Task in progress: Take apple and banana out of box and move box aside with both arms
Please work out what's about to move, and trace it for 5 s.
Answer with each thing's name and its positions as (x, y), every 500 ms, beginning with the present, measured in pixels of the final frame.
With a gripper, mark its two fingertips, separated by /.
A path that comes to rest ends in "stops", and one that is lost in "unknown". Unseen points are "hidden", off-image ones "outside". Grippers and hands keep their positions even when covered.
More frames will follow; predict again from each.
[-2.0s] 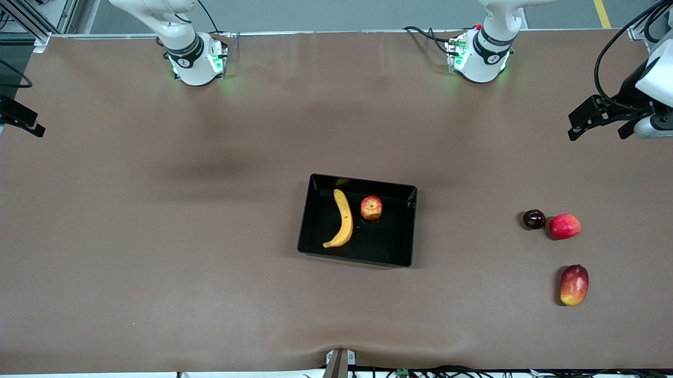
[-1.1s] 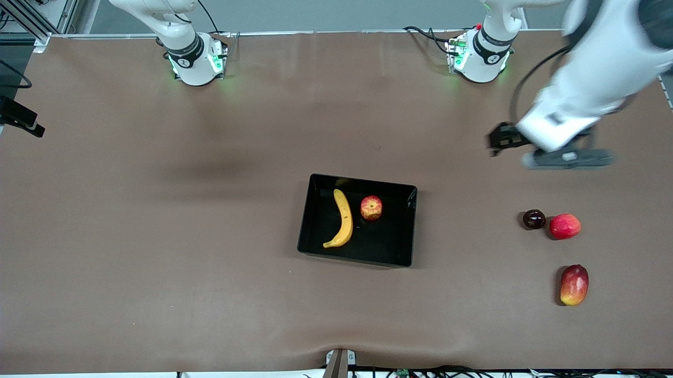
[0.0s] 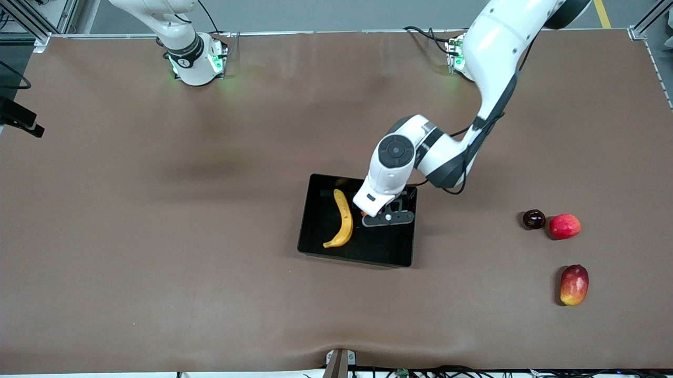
red-yellow apple: (371, 208) hidden hidden (397, 220) (451, 223) (505, 221) (525, 219) (527, 211) (522, 206) (522, 212) (512, 227)
robot's left gripper: (362, 208)/(392, 205) (360, 208)/(387, 206) (360, 207)/(380, 206) (374, 218)/(396, 215) (445, 218)/(471, 215) (501, 218)/(526, 216) (520, 216)/(543, 216) (520, 207)/(541, 208) (514, 202)/(536, 203) (514, 207)/(535, 208) (503, 223)/(524, 224)

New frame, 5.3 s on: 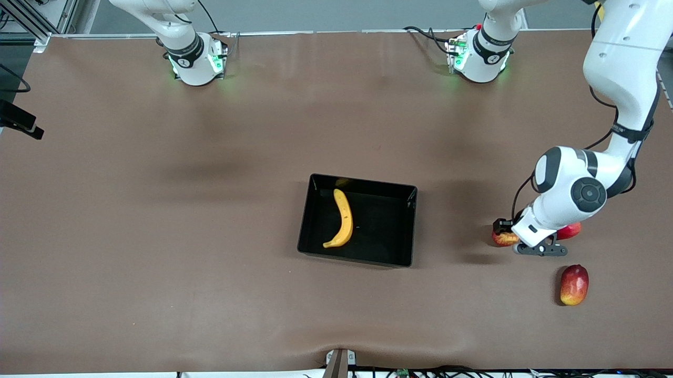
yellow banana: (342, 219) (342, 219) (342, 219) (342, 219) (342, 219) (342, 219) (342, 219) (342, 219) (334, 219) (326, 220) (344, 229)
robot's left gripper: (498, 232)/(518, 233) (500, 240)/(527, 241) (461, 226)/(493, 223) (377, 197)/(409, 200) (340, 205)/(370, 208) (329, 208)/(357, 212) (326, 206)/(353, 211) (324, 205)/(351, 210) (326, 206)/(348, 210) (330, 211)/(341, 213) (340, 211)/(352, 212)
robot's right gripper: outside/(42, 136) outside/(42, 136) outside/(42, 136) outside/(43, 136) (4, 138)/(46, 140) (17, 151)/(58, 154) (20, 158)/(60, 161) (37, 168)/(71, 171) (49, 175)/(82, 178) (56, 176)/(90, 178) (89, 183)/(123, 180)

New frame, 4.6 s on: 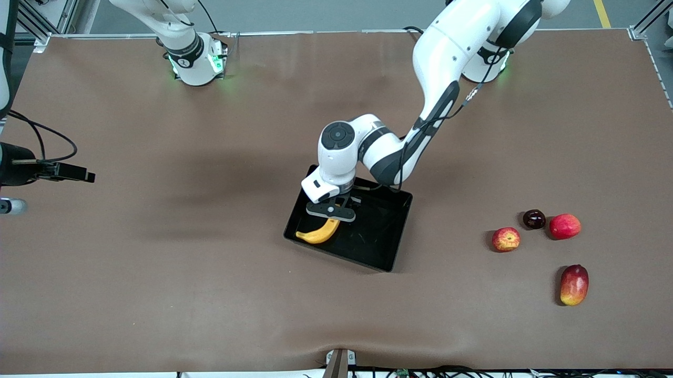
yellow banana: (324, 220) (351, 232) (425, 261) (497, 276) (527, 275) (535, 272) stops
black rectangular box: (348, 218) (348, 218) (348, 218) (348, 218) (348, 218) (348, 218) (322, 233) (259, 232) (190, 223) (152, 213) (146, 209)
robot's left gripper: (331, 211)/(342, 214) (351, 214)/(364, 215) (430, 247)/(444, 247) (510, 267)/(524, 270) (540, 269)/(553, 273) (541, 265)/(557, 269) (560, 265)/(600, 273) (602, 225)/(645, 227) (612, 197)/(658, 198) (615, 175)/(661, 175) (599, 140)/(647, 136)
robot's right gripper: (61, 177)/(94, 178) (105, 185)/(139, 182) (166, 199)/(200, 198) (251, 210)/(280, 214) (287, 204)/(309, 209) (298, 203)/(300, 204) (272, 212)/(274, 213) (207, 219)/(208, 220) (135, 218)/(137, 218) (98, 212)/(100, 212) (97, 206)/(99, 207)

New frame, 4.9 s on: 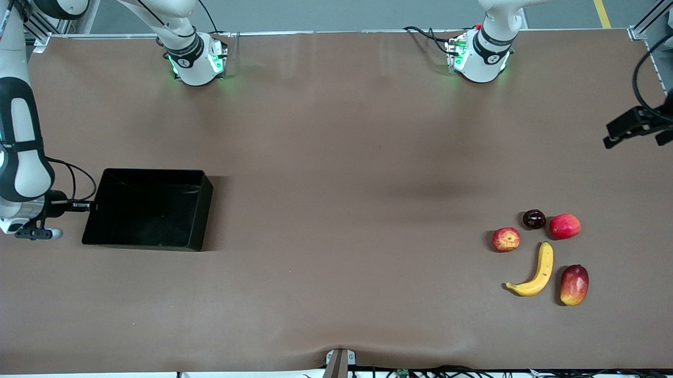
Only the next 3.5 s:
robot's left gripper: (608, 146)/(656, 143) (585, 125)/(633, 122) (589, 123)/(636, 119) (591, 126)/(638, 120) (580, 129)/(625, 124) (564, 135)/(608, 132) stops
robot's right gripper: (99, 208)/(101, 208) (97, 207)/(102, 207) (75, 222)/(97, 221) (18, 242)/(51, 238) (42, 235)/(80, 233) (26, 172)/(69, 175) (19, 124)/(62, 127) (11, 130)/(55, 134)

